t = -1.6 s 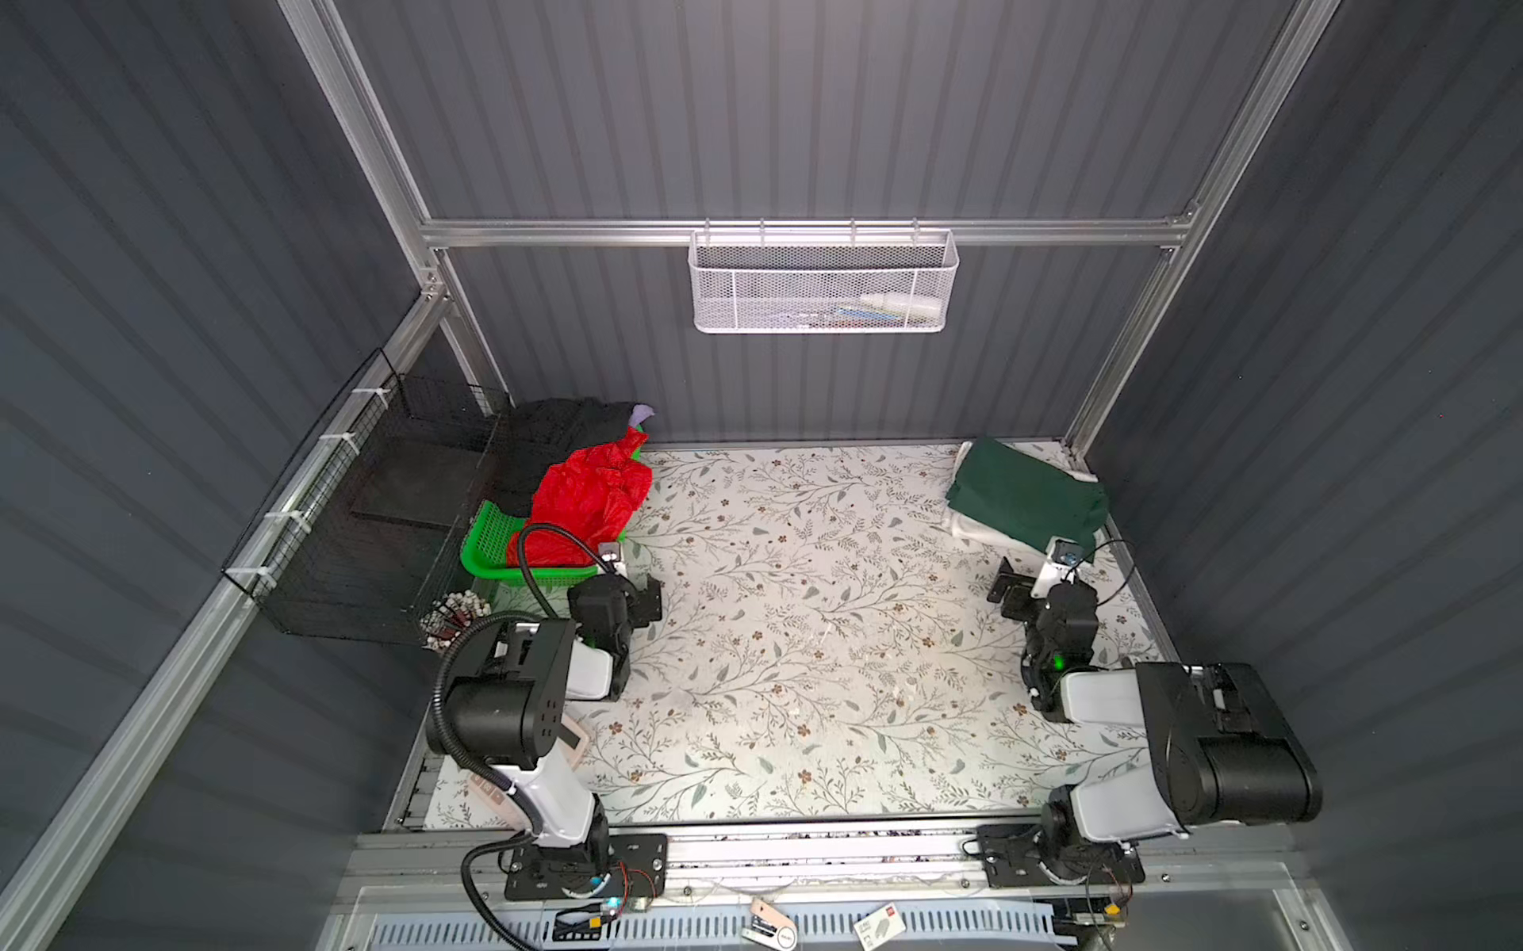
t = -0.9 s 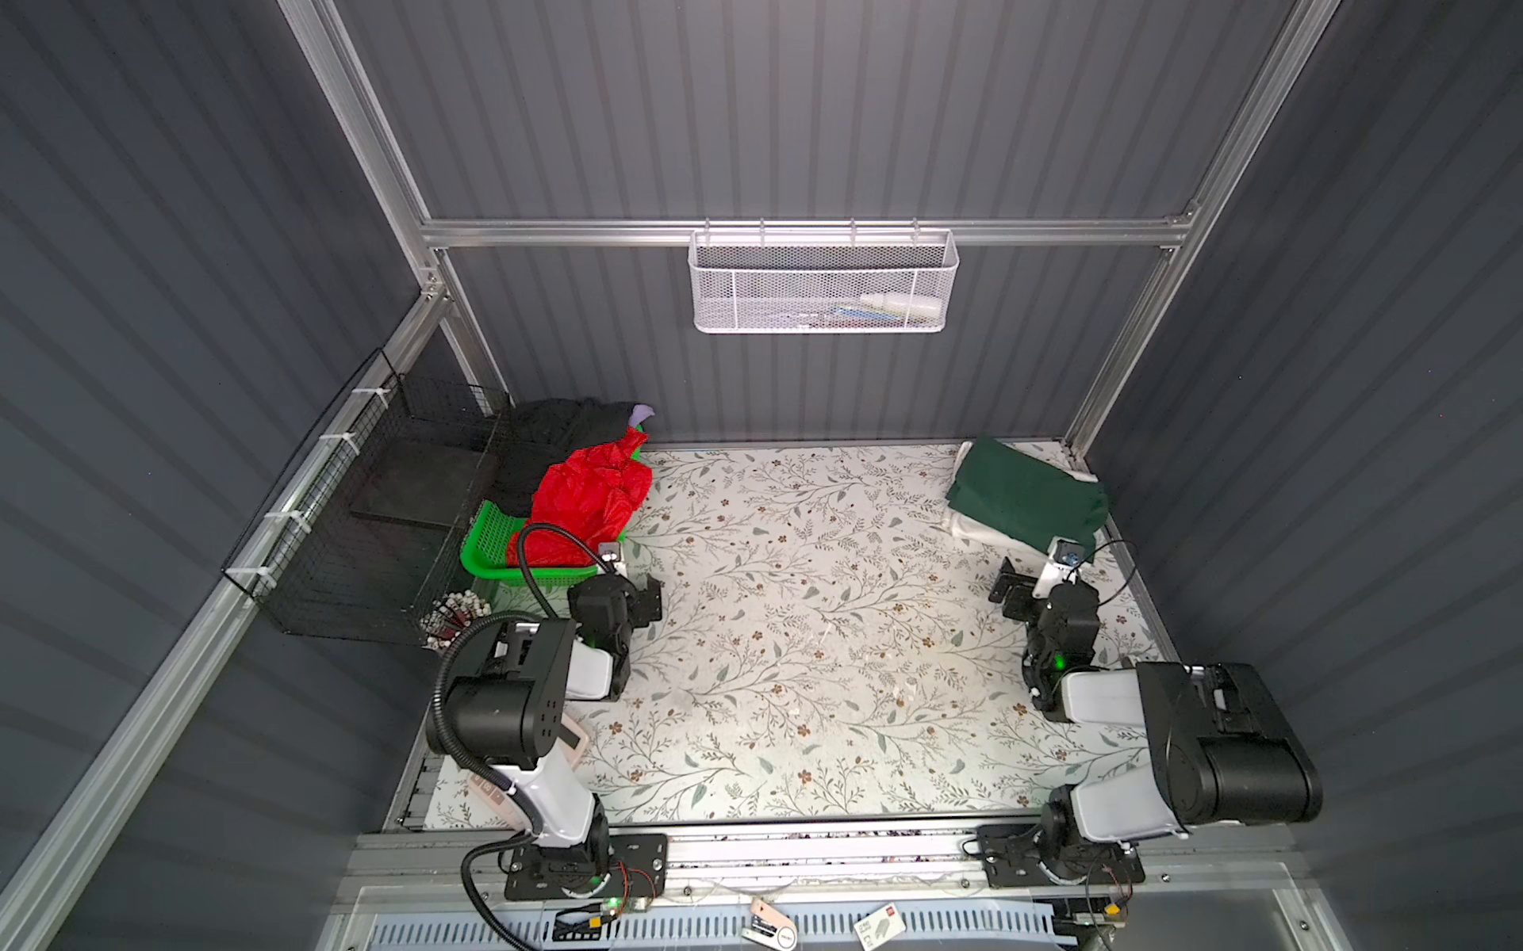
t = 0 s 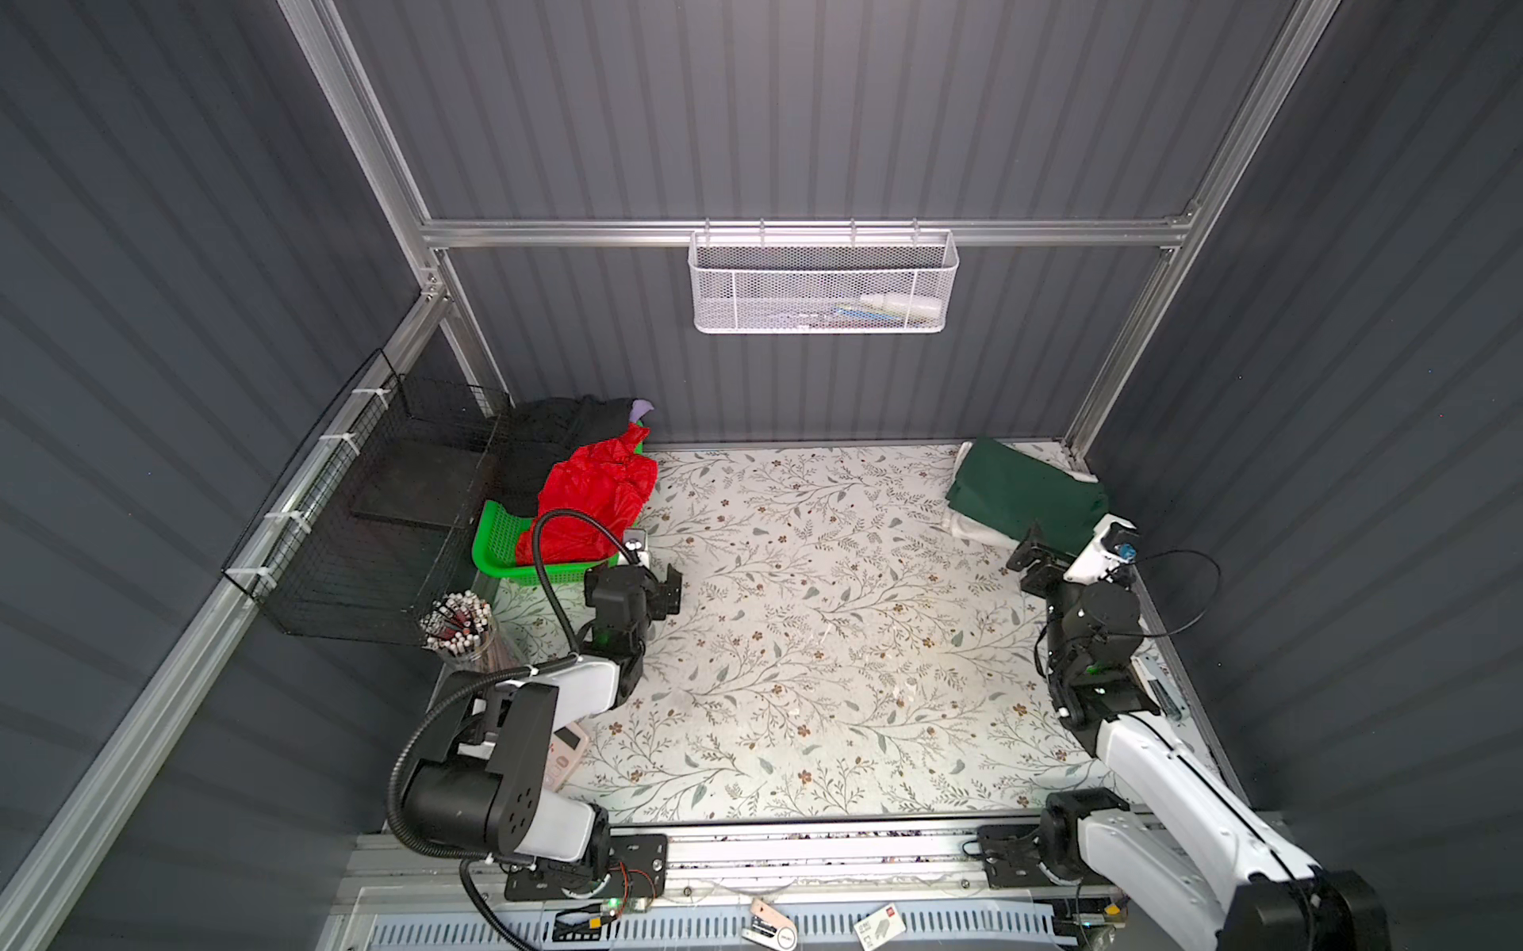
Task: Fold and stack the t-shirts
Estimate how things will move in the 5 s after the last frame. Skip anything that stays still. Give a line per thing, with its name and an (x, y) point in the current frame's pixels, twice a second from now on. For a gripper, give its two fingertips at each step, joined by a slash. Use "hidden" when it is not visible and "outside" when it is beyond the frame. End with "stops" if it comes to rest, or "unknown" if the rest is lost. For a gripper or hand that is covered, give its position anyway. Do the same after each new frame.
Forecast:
red t-shirt: (590, 499) (586, 499) (583, 499) (583, 499) (636, 496) (703, 491) (800, 509) (914, 594) stops
robot's left gripper: (610, 564)/(668, 567) (608, 488)/(668, 482) (593, 489)/(643, 476) (615, 494)/(643, 486) (621, 481)/(622, 481) (634, 394)/(635, 394) (796, 376)/(815, 382) (760, 519)/(799, 520) (808, 564)/(841, 564) (833, 588)/(854, 589) (822, 586)/(846, 587)
robot's right gripper: (1032, 520)/(1095, 542) (1019, 531)/(1071, 563) (1008, 562)/(1061, 593) (986, 578)/(1037, 608) (985, 579)/(1035, 610) (976, 575)/(1023, 607) (976, 568)/(1022, 600) (947, 595)/(995, 626) (937, 615)/(964, 632) (963, 611)/(965, 612) (983, 598)/(985, 600)

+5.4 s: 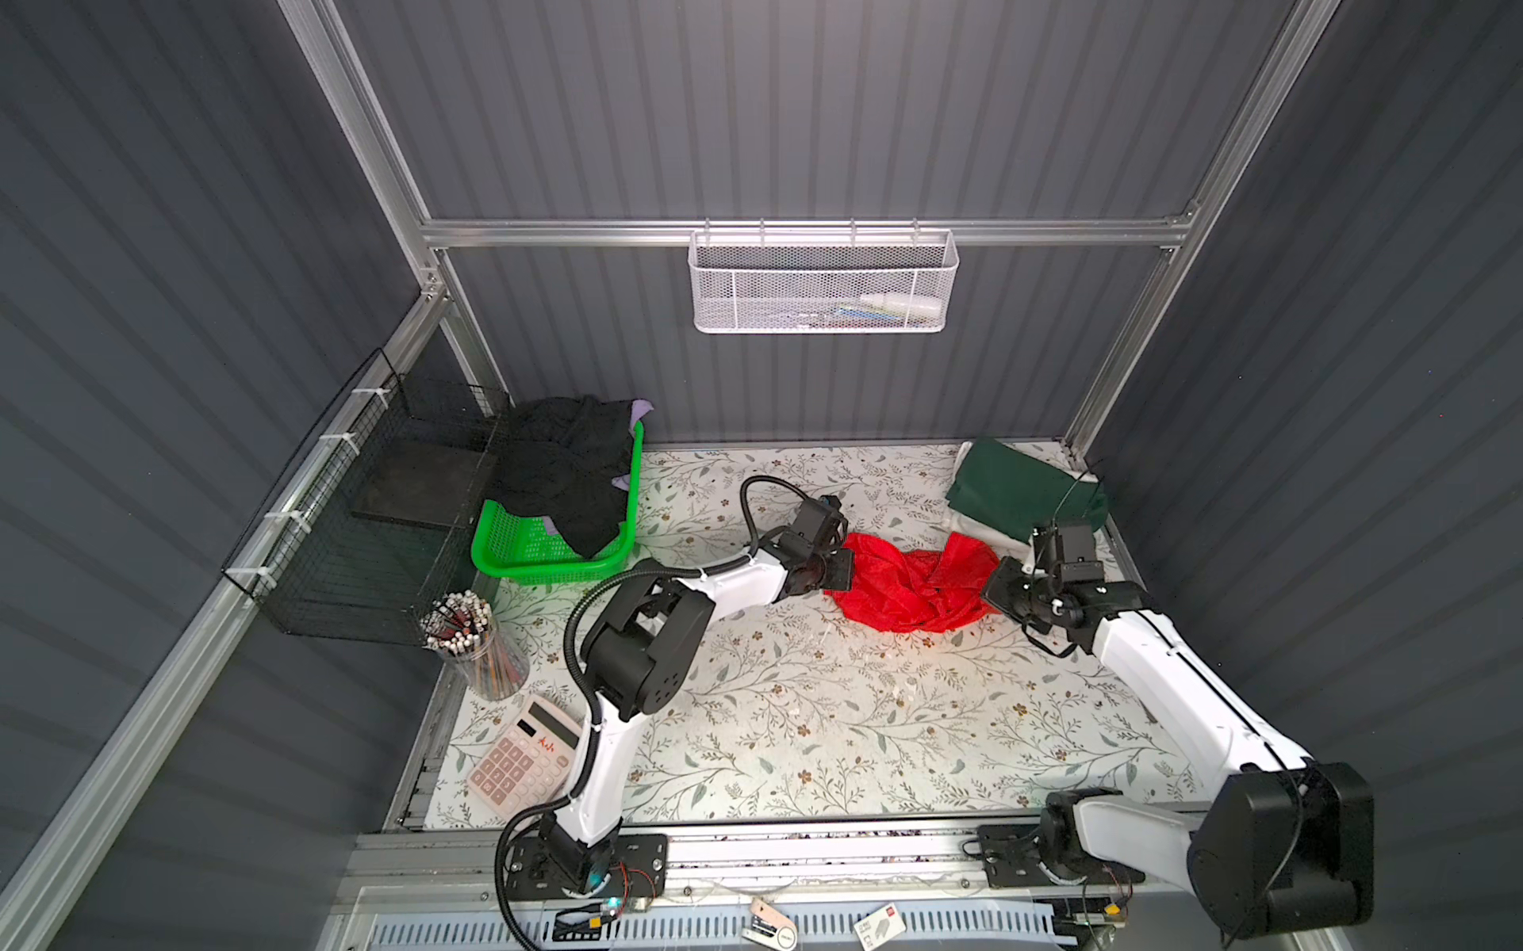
red t-shirt: (916, 585) (886, 581) (866, 577) (851, 568) (842, 561) (862, 573) (866, 571) (866, 573) (865, 567) (863, 552) (860, 536)
robot's left gripper: (845, 569)/(849, 569) (784, 532)/(785, 532) (731, 510)/(732, 510) (696, 468)/(698, 468) (735, 407)/(736, 407) (717, 489)/(771, 498) (758, 569)/(804, 575) (790, 604)/(830, 608) (818, 607)/(823, 607) (790, 546)/(792, 546) (727, 507)/(729, 507)
robot's right gripper: (990, 589)/(992, 590) (1005, 572)/(1007, 574) (1005, 568)/(1007, 569) (1015, 563)/(1017, 564) (994, 578)/(996, 579) (969, 552)/(971, 553) (981, 554)/(982, 556) (977, 577)/(979, 579) (976, 574)/(977, 575) (981, 572)/(983, 574) (973, 541)/(975, 542)

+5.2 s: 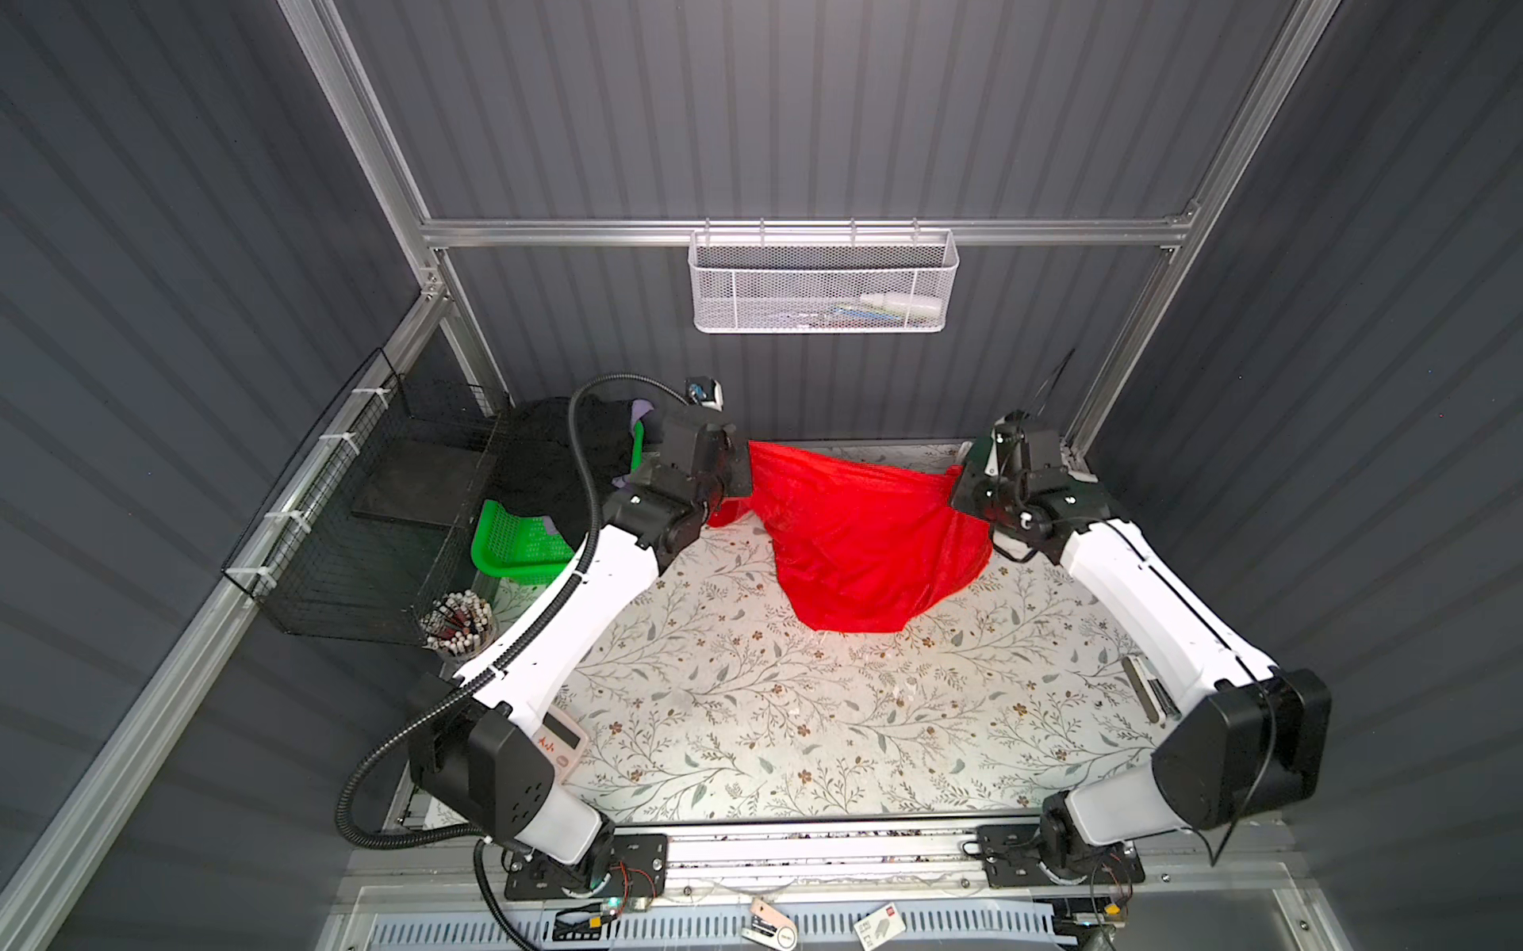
red t-shirt: (859, 530) (870, 496) (859, 549) (841, 553) (823, 528) (811, 504) (814, 514) (820, 572) (806, 593) (804, 580) (804, 580)
robot's left gripper: (725, 447)/(726, 447) (736, 438)/(738, 438) (685, 436)/(687, 436) (678, 431)/(681, 431) (680, 423)/(683, 423) (699, 422)/(700, 422) (649, 424)/(651, 425) (683, 409)/(685, 409) (703, 456)/(704, 456) (683, 441)/(736, 445) (626, 520)/(688, 515)
robot's right gripper: (962, 485)/(964, 486) (1011, 449)/(1014, 449) (1034, 470)/(1037, 470) (992, 478)/(995, 478) (948, 468)/(951, 468) (926, 447)/(929, 447) (1024, 455)/(1027, 454) (926, 466)/(929, 466) (870, 483)/(872, 483) (868, 488)/(921, 492) (928, 594)/(988, 612)

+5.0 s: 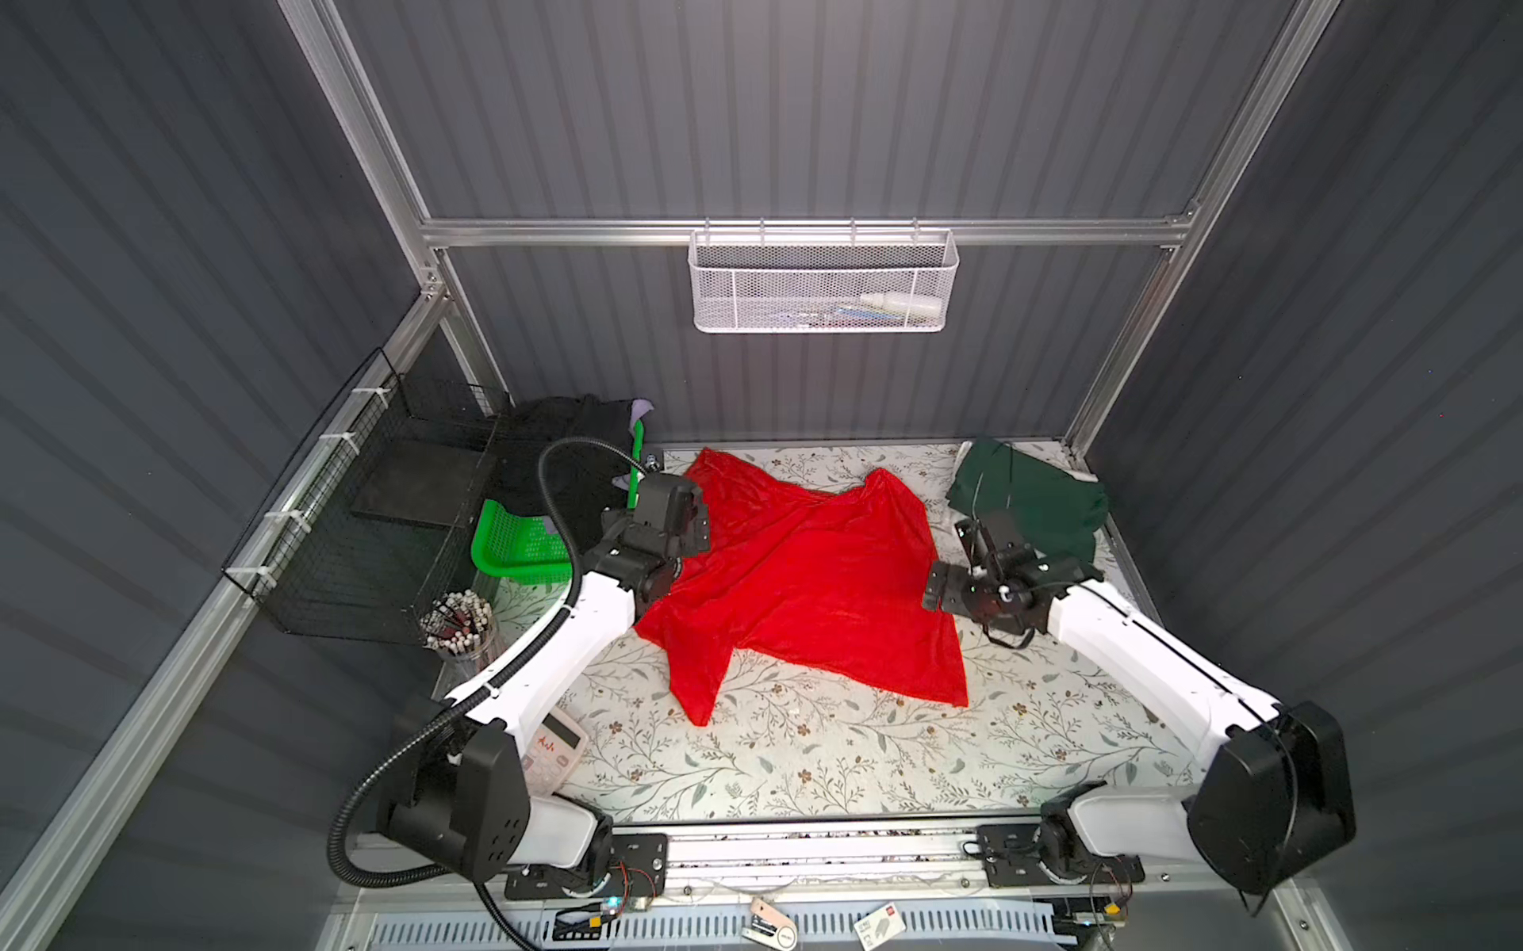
robot's left gripper: (626, 520)/(689, 515) (615, 587)/(665, 579) (642, 587)/(686, 581) (645, 574)/(692, 568) (658, 575)/(701, 570) (692, 578)/(693, 578) (668, 566)/(669, 566) (643, 569)/(661, 567) (635, 581)/(694, 569) (603, 647)/(662, 627) (586, 646)/(646, 618)
robot's right gripper: (928, 594)/(988, 612) (941, 671)/(980, 689) (954, 677)/(964, 682) (968, 675)/(969, 675) (989, 664)/(990, 665) (1006, 663)/(1007, 664) (1022, 671)/(1023, 671) (1025, 669)/(1036, 675) (969, 623)/(1021, 644) (812, 648)/(853, 642) (740, 688)/(772, 673)

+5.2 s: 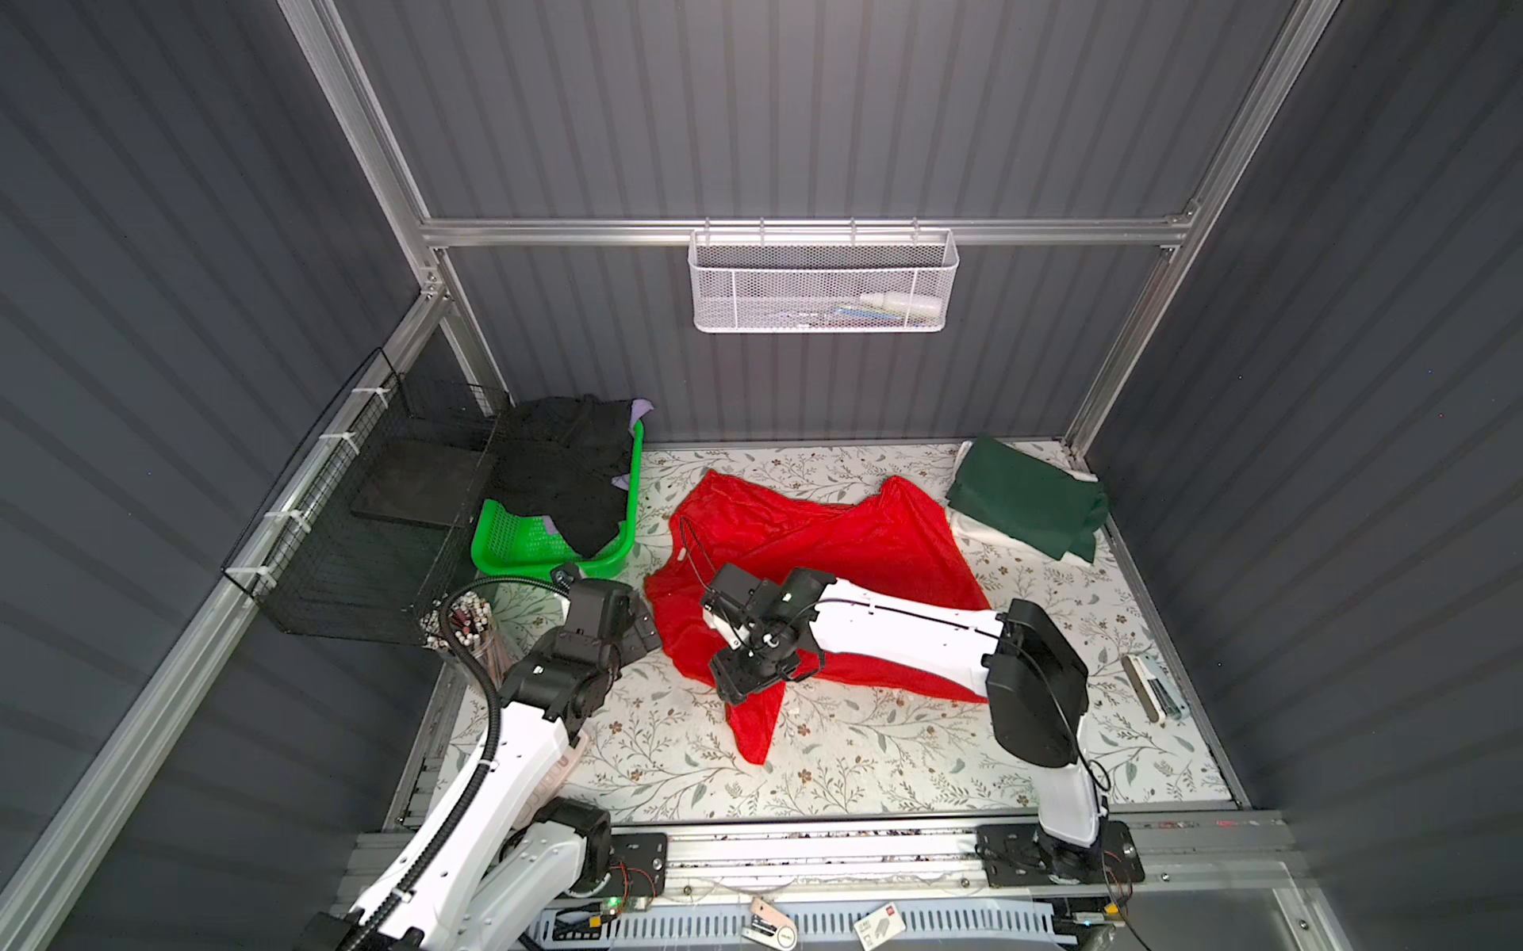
robot's left gripper: (578, 647)/(639, 618) (565, 644)/(628, 616) (572, 633)/(637, 609) (619, 621)/(676, 607) (674, 621)/(725, 620) (724, 648)/(756, 649) (732, 682)/(763, 679) (738, 664)/(767, 661) (741, 657)/(763, 655) (748, 657)/(749, 657) (715, 656)/(716, 656)
robot's right gripper: (720, 697)/(751, 680) (723, 704)/(744, 693) (735, 696)/(736, 696) (757, 661)/(758, 661) (773, 643)/(775, 642) (779, 637)/(780, 637) (777, 643)/(779, 643) (774, 646)/(775, 646) (773, 648)/(774, 648) (767, 649)/(778, 648) (754, 636)/(794, 635)

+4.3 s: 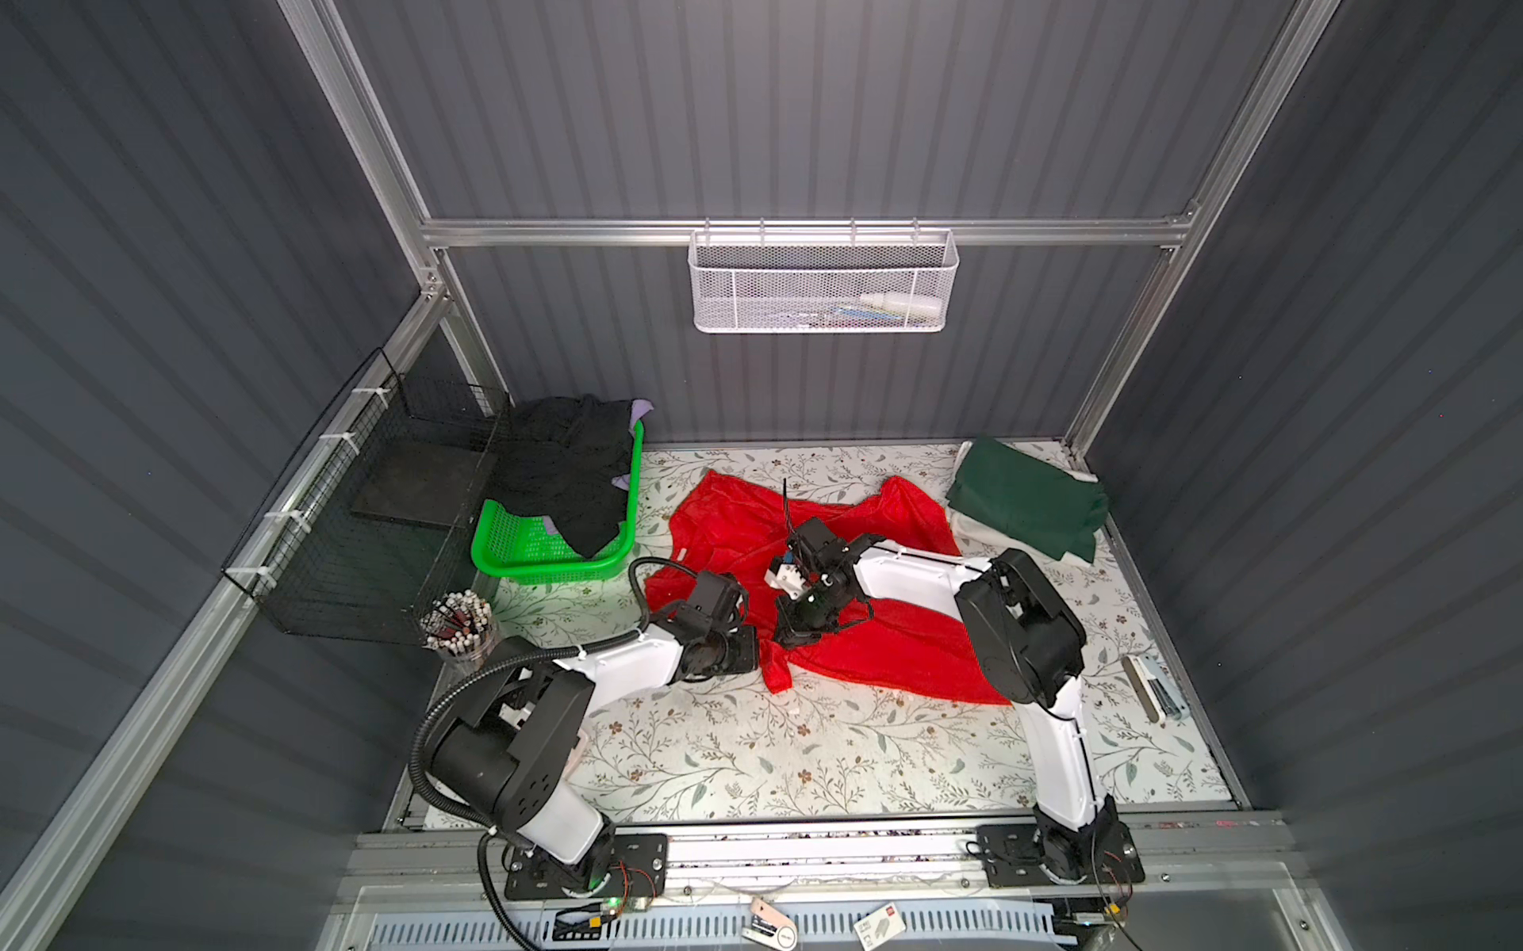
red t-shirt: (828, 590) (828, 591) (826, 594) (814, 603) (804, 612) (804, 616) stops
robot's left gripper: (750, 657)/(757, 656) (729, 652)/(730, 652) (698, 676)/(699, 676) (660, 706)/(661, 705) (635, 693)/(665, 686) (665, 614)/(713, 605) (662, 553)/(698, 539) (663, 555)/(686, 546) (670, 549)/(671, 549) (646, 570)/(654, 567) (669, 539)/(695, 529)
robot's right gripper: (772, 649)/(773, 649) (755, 642)/(788, 642) (759, 622)/(801, 621) (788, 605)/(833, 605) (818, 594)/(868, 596) (879, 572)/(928, 578) (904, 554)/(942, 560) (911, 563)/(946, 570) (917, 568)/(949, 575) (925, 587)/(957, 595) (928, 579)/(969, 591)

